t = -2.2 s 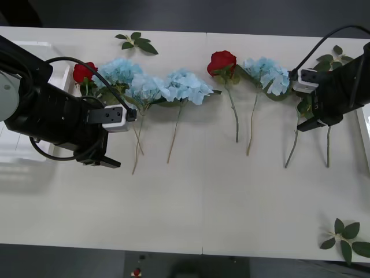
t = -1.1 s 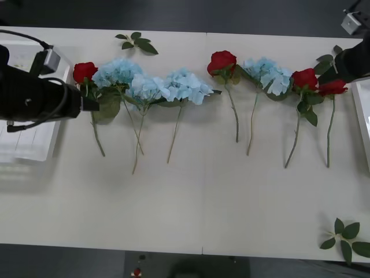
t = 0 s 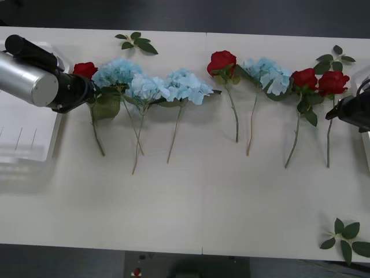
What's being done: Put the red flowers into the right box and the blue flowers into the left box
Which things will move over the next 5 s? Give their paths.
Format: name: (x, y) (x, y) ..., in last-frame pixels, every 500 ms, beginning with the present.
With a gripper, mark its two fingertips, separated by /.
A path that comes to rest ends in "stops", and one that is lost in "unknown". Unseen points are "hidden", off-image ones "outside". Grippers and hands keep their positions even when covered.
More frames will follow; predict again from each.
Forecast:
red rose: (90, 105) (90, 105) (90, 105) (91, 106) (91, 106) (92, 106) (91, 105) (91, 105) (87, 108) (84, 104) (58, 74)
left gripper: (95, 103)/(91, 92) (99, 103)/(86, 95) (99, 104)/(84, 100) (97, 104)/(86, 102) (95, 103)/(89, 102) (95, 103)/(89, 102) (98, 104)/(84, 102) (97, 107)/(83, 104) (91, 104)/(87, 104) (89, 97)/(86, 96) (66, 63)/(64, 60)
right gripper: (326, 117)/(342, 114) (319, 118)/(337, 117) (325, 119)/(335, 119) outside outside outside outside outside outside (356, 110)/(369, 115) (306, 109)/(324, 113)

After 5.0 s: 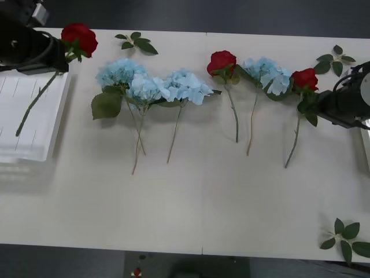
red rose: (58, 74) (103, 58) (138, 68) (171, 71) (190, 80) (190, 80) (190, 80) (181, 95) (171, 94) (172, 91) (188, 85)
red rose: (301, 114) (301, 114) (299, 113) (317, 104) (348, 90) hidden hidden hidden hidden hidden hidden
left gripper: (66, 63)/(64, 60) (110, 58)/(108, 61) (142, 73)/(141, 76) (178, 75)/(177, 78) (198, 83)/(196, 87) (198, 83)/(196, 87) (198, 83)/(196, 87) (188, 96)/(186, 100) (178, 90)/(176, 94) (179, 82)/(177, 85) (196, 75)/(194, 78)
right gripper: (306, 109)/(324, 113) (286, 115)/(306, 116) (284, 119)/(301, 119) (313, 111)/(318, 112) (346, 97)/(350, 98) outside outside outside outside outside outside

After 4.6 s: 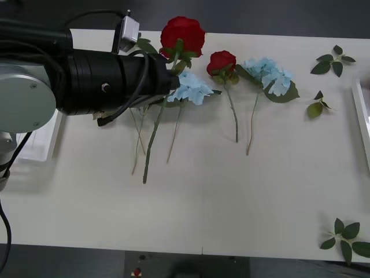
red rose: (172, 90) (192, 83) (212, 77) (230, 69) (239, 64) (243, 61) (269, 59) (348, 56) hidden hidden hidden
left gripper: (179, 81)/(177, 84) (200, 73)/(198, 77) (220, 66)/(218, 70) (238, 60)/(236, 64) (249, 59)/(247, 63) (255, 59)/(253, 63) (274, 56)/(246, 67) (210, 49)/(181, 64) (154, 62)/(134, 71) (106, 80)/(95, 82) (125, 88)/(109, 96)
right gripper: outside outside outside (220, 134)/(236, 140) (200, 122)/(217, 128) (191, 117)/(202, 121) (219, 113)/(228, 117) (304, 94)/(311, 98) outside outside outside

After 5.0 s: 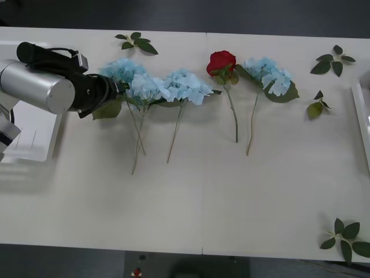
blue hydrangea: (121, 100) (121, 100) (123, 100) (123, 100) (119, 101) (119, 102) (120, 103) (120, 103) (119, 103) (109, 99) (70, 75)
blue hydrangea: (145, 116) (145, 116) (148, 119) (150, 122) (142, 124) (144, 129) (146, 134) (148, 138) stops
left gripper: (125, 88)/(109, 96) (129, 93)/(113, 101) (135, 98)/(116, 103) (137, 105)/(119, 105) (132, 114)/(117, 109) (131, 112)/(116, 107) (130, 109)/(115, 105) (130, 108)/(115, 104) (129, 107)/(116, 104) (112, 101)/(109, 99) (69, 76)/(65, 75)
right gripper: outside outside outside (340, 75)/(358, 93) (290, 91)/(313, 106) (272, 99)/(295, 109) (254, 107)/(276, 112) (241, 112)/(261, 114) (247, 107)/(258, 108) (257, 104)/(261, 105) outside

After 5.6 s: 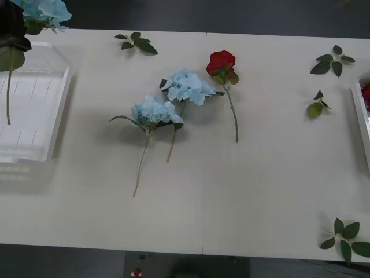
blue hydrangea: (24, 46) (5, 58) hidden (2, 93) (12, 76) (13, 92) stops
blue hydrangea: hidden (334, 51) (271, 38) (206, 30) (151, 29) (113, 38) (112, 42) stops
left gripper: (16, 47)/(13, 46) (3, 61)/(0, 59) outside outside outside outside (61, 54)/(46, 58) (74, 72)/(58, 76) (75, 65)/(52, 74) (67, 65)/(43, 77) (104, 82)/(87, 92)
right gripper: outside (328, 82)/(330, 85) (259, 68)/(261, 71) (194, 58)/(197, 61) (139, 53)/(142, 56) (103, 64)/(105, 67) (101, 67)/(103, 69) stops

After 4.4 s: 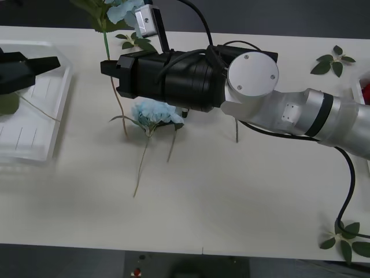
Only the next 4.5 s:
blue hydrangea: (112, 42) (112, 42) (112, 42) (112, 41) (112, 37) (112, 32) (112, 26) (67, 20) (3, 41) hidden
left gripper: (60, 62)/(35, 74) (96, 78)/(78, 89) (127, 90)/(114, 100) (130, 86)/(122, 96) (129, 88)/(127, 91) (124, 84)/(123, 87) (120, 80)/(120, 83) (79, 69)/(80, 73) outside outside
right gripper: (101, 67)/(103, 69) (101, 67)/(103, 69) (101, 67)/(103, 69) (101, 67)/(103, 69) (101, 65)/(105, 69) (101, 59)/(113, 64) (100, 52)/(121, 60) (167, 41)/(188, 46) (269, 34)/(273, 54) (253, 40)/(281, 59)

